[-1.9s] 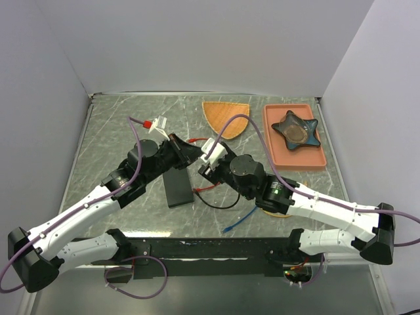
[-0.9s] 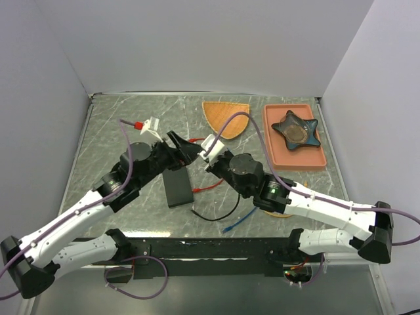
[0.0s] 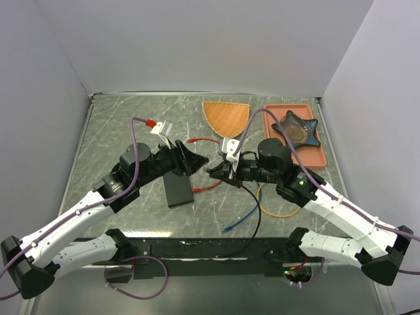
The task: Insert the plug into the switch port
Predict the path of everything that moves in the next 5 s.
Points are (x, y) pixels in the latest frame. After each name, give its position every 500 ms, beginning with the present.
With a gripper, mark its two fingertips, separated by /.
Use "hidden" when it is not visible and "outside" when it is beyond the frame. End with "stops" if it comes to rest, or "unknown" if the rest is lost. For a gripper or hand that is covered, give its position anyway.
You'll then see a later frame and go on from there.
black cable: (260, 217) (258, 213) (256, 210) (255, 205) (255, 202) (255, 202) (256, 202) (253, 205) (249, 209) (248, 212) (242, 216)
robot's left gripper: (198, 155)/(208, 158) (205, 155)/(211, 158) (211, 159)/(211, 159) (210, 155)/(210, 155) (210, 155)/(210, 155) (211, 155)/(211, 155) (210, 154)/(211, 154) (211, 153)/(211, 153) (192, 154)/(209, 152) (166, 154)/(184, 146) (150, 177)/(166, 165)
robot's right gripper: (210, 173)/(210, 172) (209, 171)/(210, 170) (211, 166)/(212, 165) (213, 167)/(224, 149) (212, 164)/(221, 148) (211, 161)/(218, 149) (209, 163)/(216, 151) (211, 159)/(211, 159) (210, 157)/(210, 157) (205, 169)/(205, 168) (204, 181)/(205, 181)

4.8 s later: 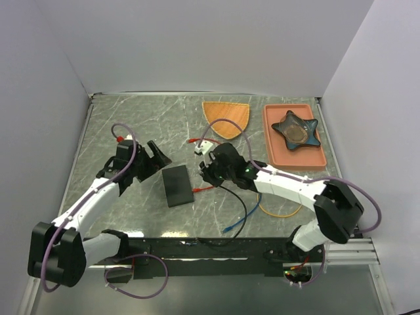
black cable: (245, 215) (234, 217) (232, 219) (230, 224) (228, 235) (235, 234) (237, 231) (235, 231) (233, 231) (230, 232) (229, 232)
red cable: (229, 164) (229, 164) (229, 164) (229, 168) (231, 184) stops
robot's left gripper: (154, 172)/(170, 161) (153, 182)/(168, 171) (157, 177)/(171, 166) (162, 176)/(175, 166) (166, 175)/(180, 166) (161, 173)/(176, 164) (162, 176)/(176, 167) (163, 180)/(177, 171) stops
robot's right gripper: (205, 178)/(205, 178) (205, 184)/(205, 184) (204, 189)/(205, 188) (200, 198)/(200, 197) (191, 215)/(192, 214) (197, 198)/(198, 197) (203, 200)/(204, 199) (201, 199)/(201, 198) (197, 199)/(198, 198) (194, 200)/(195, 199) (193, 199)/(194, 198)

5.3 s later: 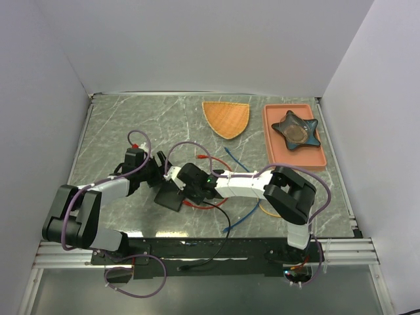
black network switch: (173, 190) (173, 190) (173, 188) (173, 187) (172, 185) (171, 183) (172, 179) (172, 179) (175, 179) stops
black cable: (229, 232) (226, 233) (224, 233) (223, 232) (221, 231) (219, 229) (218, 226) stops
robot's left gripper: (165, 179)/(179, 172) (166, 179)/(178, 172) (167, 178)/(178, 171) (167, 177)/(178, 171) (166, 175)/(177, 169) (167, 173)/(177, 167) (167, 170)/(178, 165) (167, 168)/(179, 163) (166, 170)/(181, 162) (153, 173)/(170, 163) (144, 157)/(161, 149)
robot's right gripper: (192, 199)/(193, 198) (191, 198)/(192, 197) (190, 198)/(191, 197) (189, 196)/(190, 195) (187, 195)/(187, 194) (186, 193)/(187, 192) (186, 190)/(186, 190) (186, 188)/(187, 188) (188, 190)/(189, 189) (194, 193)/(202, 186) (194, 178)/(211, 166)

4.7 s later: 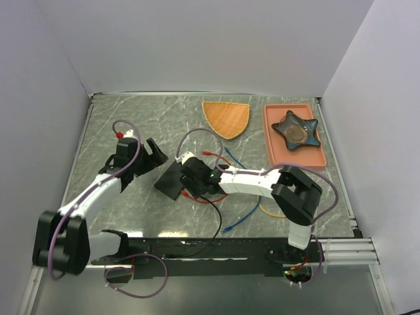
blue cable: (260, 192) (260, 192) (260, 192) (260, 192) (260, 192) (261, 192) (266, 192) (266, 184) (262, 183) stops
yellow cable: (280, 207) (280, 207) (280, 207) (280, 207) (280, 207) (280, 207) (282, 200) (255, 161) (249, 166) (237, 175) (231, 179)
robot's left gripper: (149, 167)/(166, 158) (140, 153)/(157, 146) (138, 150)/(154, 145) (141, 152)/(157, 146) (143, 152)/(159, 146) (144, 151)/(160, 146) (144, 150)/(160, 146) (147, 152)/(162, 148) (151, 150)/(166, 148) (155, 150)/(169, 149) (173, 151)/(181, 156)
robot's right gripper: (195, 191)/(206, 182) (203, 172)/(221, 161) (225, 164)/(244, 159) (241, 168)/(256, 169) (258, 173)/(270, 177) (262, 180)/(267, 182) (260, 175)/(260, 175) (252, 149)/(252, 149) (239, 156)/(239, 156) (230, 169)/(230, 169) (222, 178)/(222, 178)

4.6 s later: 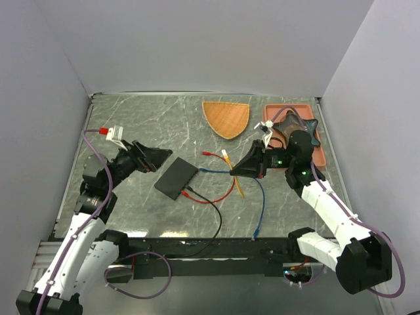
blue cable: (262, 186) (261, 186) (261, 186) (259, 185) (258, 185) (253, 186) stops
yellow cable: (234, 177) (229, 180) (224, 184) (219, 183) (215, 181) (203, 177) (193, 174) (193, 179) stops
robot's left gripper: (159, 149)/(171, 150) (180, 153)/(187, 159) (197, 158)/(204, 166) (211, 162)/(213, 165) (206, 159)/(207, 159) (190, 161)/(190, 161) (184, 147)/(184, 147) stops
robot's right gripper: (230, 172)/(230, 172) (219, 178)/(219, 178) (216, 182)/(216, 182) (214, 184)/(214, 184) (206, 187)/(209, 173) (194, 191)/(204, 179) (207, 171)/(221, 156) (196, 171)/(211, 154) (189, 161)/(203, 146) (186, 158)/(196, 148) (184, 158)/(189, 152)

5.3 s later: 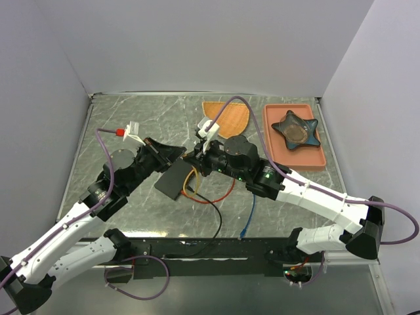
yellow cable: (191, 179) (206, 173) (246, 169) (236, 191) (229, 195) (230, 193) (229, 191) (228, 188) stops
robot's left gripper: (184, 148)/(184, 148) (167, 149)/(178, 142) (154, 151)/(171, 142) (155, 155)/(174, 148) (159, 172)/(175, 164) (161, 172)/(176, 165) (163, 173)/(174, 168) (164, 172)/(175, 167) stops
robot's right gripper: (185, 156)/(185, 156) (204, 149)/(204, 149) (243, 148)/(243, 148) (208, 189)/(208, 189) (198, 191)/(198, 191) (200, 187)/(200, 187) (198, 184)/(198, 184) (196, 183)/(196, 183) stops

